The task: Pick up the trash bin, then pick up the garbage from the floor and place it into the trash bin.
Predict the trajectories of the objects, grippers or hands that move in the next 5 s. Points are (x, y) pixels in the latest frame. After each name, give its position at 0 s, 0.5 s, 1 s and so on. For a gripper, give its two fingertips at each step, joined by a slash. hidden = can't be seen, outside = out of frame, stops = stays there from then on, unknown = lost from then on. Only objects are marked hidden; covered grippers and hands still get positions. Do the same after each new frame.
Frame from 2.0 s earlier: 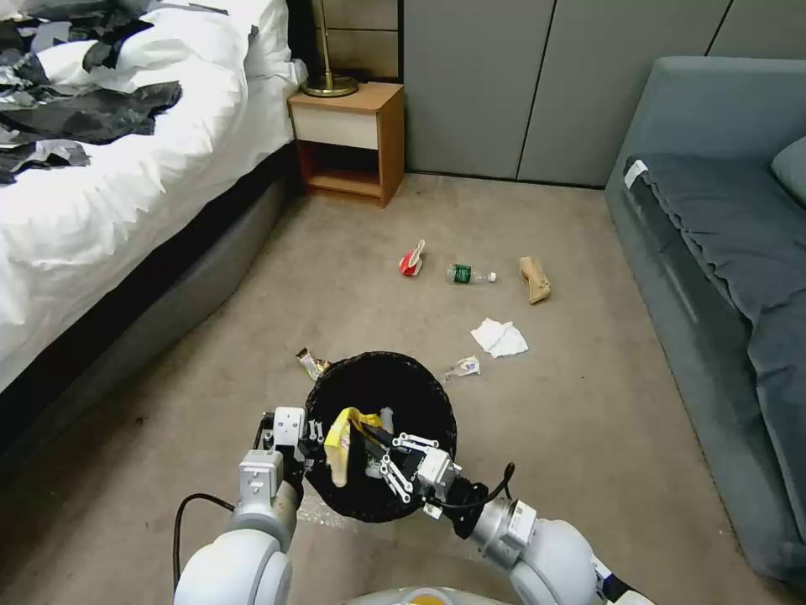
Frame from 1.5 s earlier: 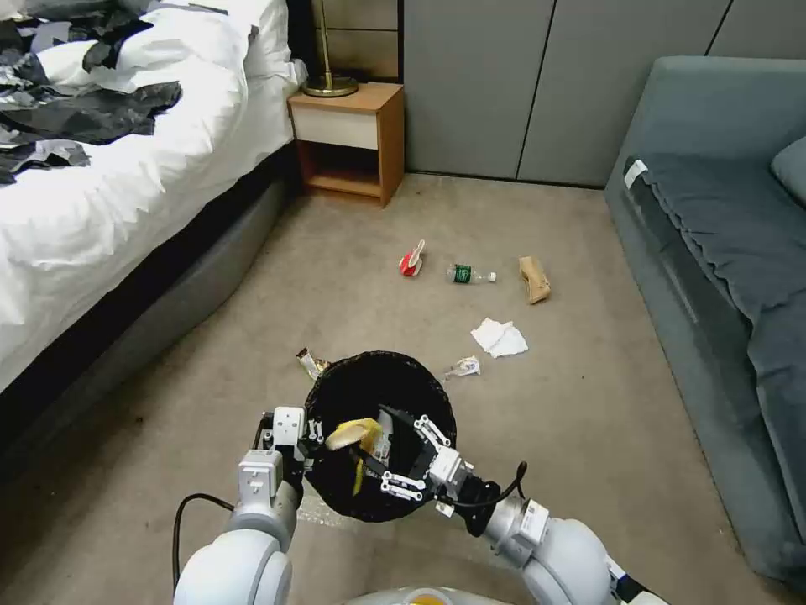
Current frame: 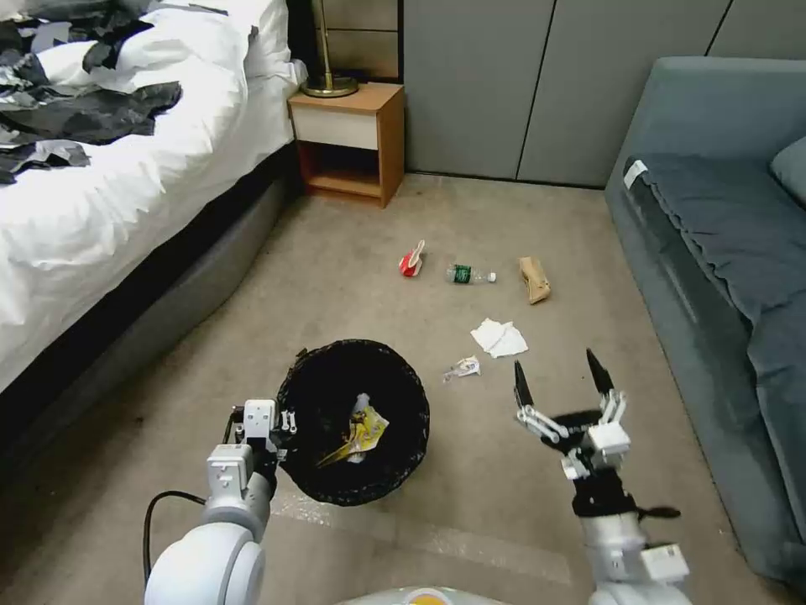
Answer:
small clear plastic wrapper: (462, 368) (462, 368) (462, 390) (467, 444) (475, 513) stops
white paper tissue: (500, 338) (500, 338) (502, 356) (510, 401) (523, 456) stops
brown paper bag: (535, 280) (535, 280) (538, 292) (549, 325) (563, 366) stops
right gripper: (516, 360)/(588, 348) (521, 378)/(589, 371) (519, 375)/(587, 366) (518, 374)/(586, 366) (511, 373)/(579, 360) (510, 371)/(578, 358) (500, 364)/(564, 350) (490, 358)/(550, 342) (480, 352)/(536, 334) (465, 382)/(516, 367) (459, 435)/(503, 409)

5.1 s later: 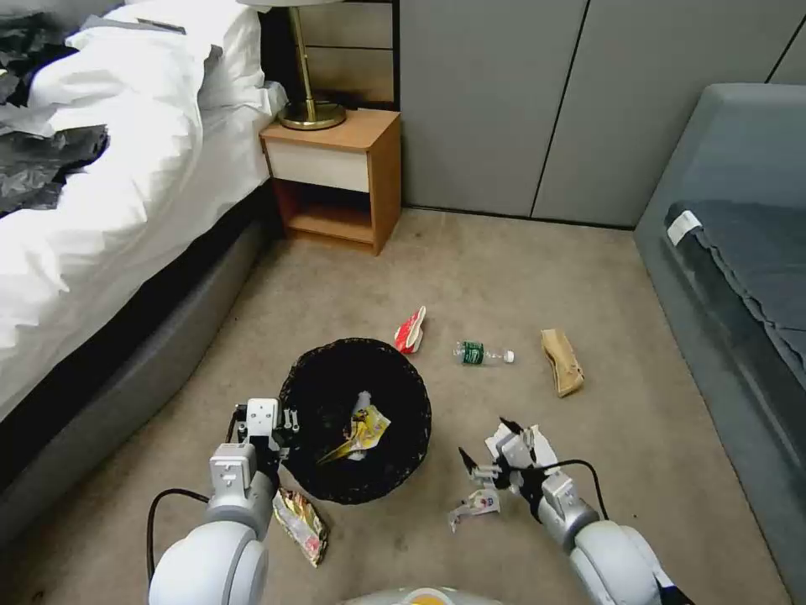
black trash bin: (355, 421) (356, 422) (356, 424) (356, 426) (356, 429) (358, 429) (361, 428) (364, 427) (372, 428) (377, 429) (380, 428)
yellow banana peel: (355, 437) (356, 439) (356, 440) (356, 443) (356, 445) (357, 446) (360, 444) (363, 442) (371, 442) (377, 443) (379, 442)
small clear plastic wrapper: (475, 507) (475, 507) (475, 507) (471, 505) (463, 503) (468, 474) (489, 401) (510, 328) (464, 292) (364, 367) (355, 399)
left gripper: (280, 413)/(287, 413) (281, 415)/(288, 415) (281, 416)/(288, 416) (281, 419)/(288, 419) (281, 421)/(289, 421) (283, 422)/(291, 422) (286, 421)/(293, 421) (288, 420)/(296, 420) (296, 419)/(304, 419) (303, 420)/(311, 420) (305, 420)/(313, 420)
right gripper: (458, 446)/(500, 417) (481, 505)/(501, 455) (476, 525)/(490, 472) (466, 518)/(479, 474) (456, 509)/(465, 487) (463, 476)/(470, 470) (486, 404)/(493, 400) (510, 333)/(516, 330) (459, 303)/(467, 300) (369, 382)/(376, 377) (357, 407)/(370, 394)

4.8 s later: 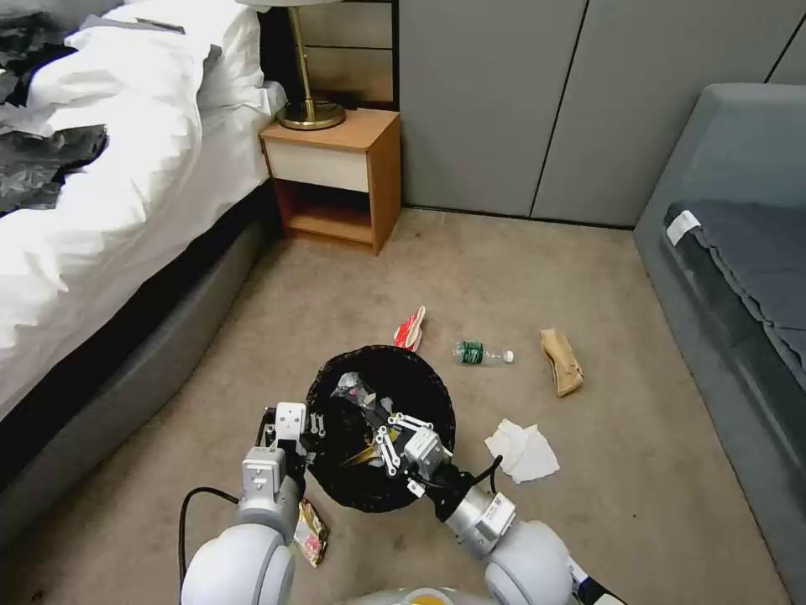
black trash bin: (380, 429) (379, 428) (377, 428) (374, 427) (367, 424) stops
yellow banana peel: (379, 444) (378, 439) (376, 435) (373, 431) (363, 429) stops
small clear plastic wrapper: (354, 391) (358, 411) (361, 431) (363, 447) stops
left gripper: (306, 420)/(314, 420) (304, 419)/(312, 419) (302, 419)/(310, 419) (300, 418)/(307, 418) (292, 416)/(300, 416) stops
right gripper: (359, 406)/(365, 400) (355, 409)/(378, 386) (352, 411)/(391, 373) (369, 402)/(425, 357) (471, 346)/(544, 324) (509, 353)/(577, 343) (531, 375)/(588, 374) (527, 400)/(573, 400) (517, 425)/(551, 425) (510, 445)/(529, 446) (515, 442)/(523, 444)

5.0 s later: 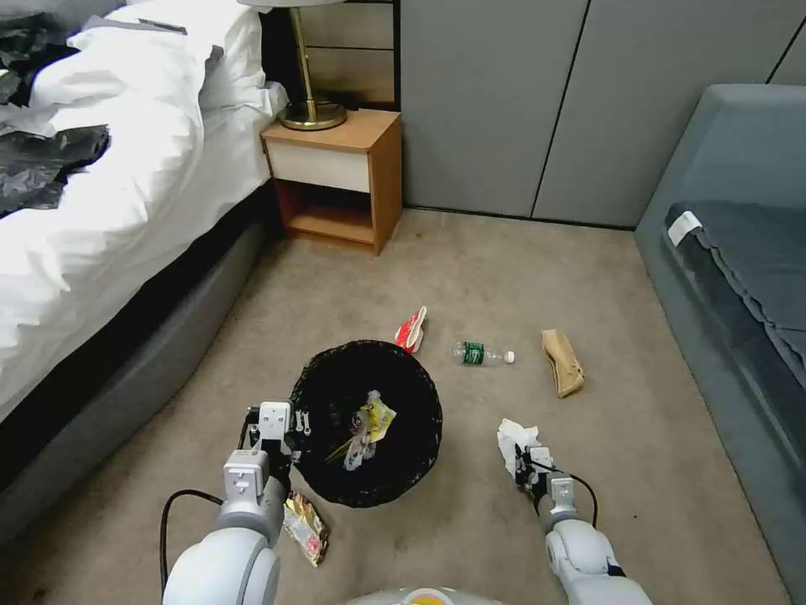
yellow banana peel: (361, 426) (363, 425) (364, 427) (372, 430) (377, 432) hidden (377, 422) (371, 425) (369, 424) (374, 418) (376, 417)
white paper tissue: (519, 449) (519, 446) (508, 348) (421, 315) (355, 389) (358, 400) (380, 437) (384, 449) (385, 448) (389, 442) (391, 441)
left gripper: (291, 417)/(298, 417) (292, 416)/(300, 416) (294, 418)/(301, 418) (301, 420)/(309, 420) (307, 421)/(314, 421) (305, 419)/(313, 419) (304, 417)/(311, 417) stops
right gripper: (515, 442)/(523, 444) (521, 441)/(528, 442) (517, 349)/(524, 347) (436, 318)/(443, 314) (359, 383)/(369, 379) (355, 399)/(374, 388) (333, 441)/(388, 394) (386, 385)/(462, 337) (509, 348)/(585, 343) (540, 346)/(614, 349) (537, 347)/(611, 347)

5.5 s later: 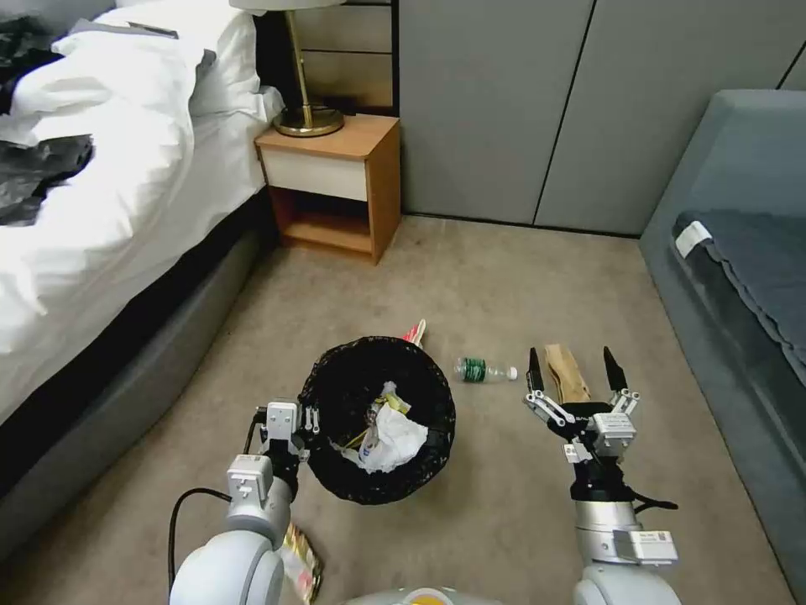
brown paper bag: (568, 378) hidden hidden (588, 437) (588, 437) (588, 437) (590, 439) (588, 422) (584, 400) (526, 399) (455, 404)
right gripper: (533, 347)/(606, 345) (534, 340)/(608, 337) (550, 348)/(618, 346) (569, 359)/(631, 360) (569, 390)/(621, 391) (564, 407)/(608, 408) (573, 423)/(598, 428) (575, 408)/(592, 413) (577, 385)/(588, 389) (518, 384)/(527, 386) (445, 389)/(453, 388)

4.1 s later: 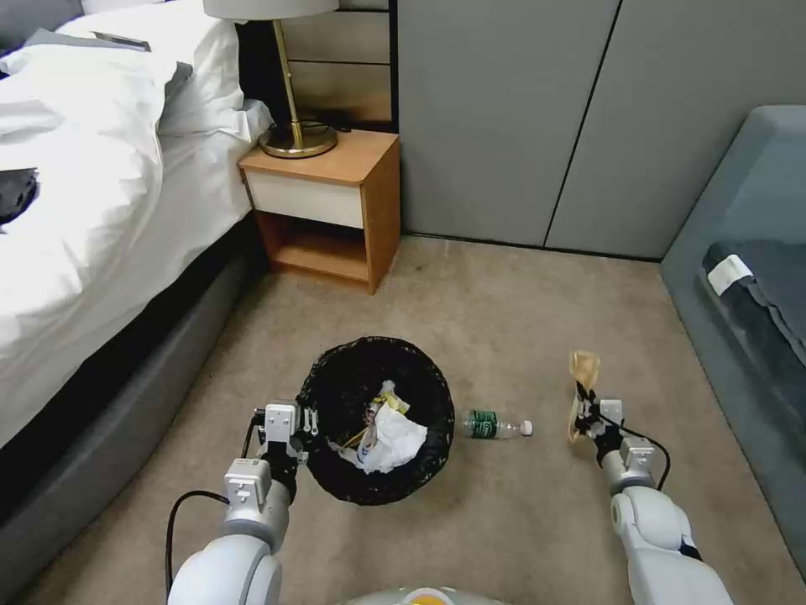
yellow banana peel: (375, 417) (376, 419) (377, 421) (378, 422) (370, 410) (362, 398) (356, 395) (350, 393) stops
white paper tissue: (390, 440) (392, 443) (394, 446) (395, 449) (391, 446) (387, 444) (383, 442) (376, 439) stops
brown paper bag: (583, 396) (512, 400) (440, 405) (369, 410) (370, 415) (370, 421) (367, 423) (360, 422) stops
right gripper: (577, 381)/(587, 384) (503, 385)/(513, 387) (430, 390)/(438, 389) (356, 395)/(364, 391) (357, 400)/(385, 380) (358, 405)/(406, 369) (420, 372)/(481, 338) (507, 319)/(583, 303) (531, 338)/(602, 326) (476, 391)/(518, 347) (469, 442)/(488, 396)

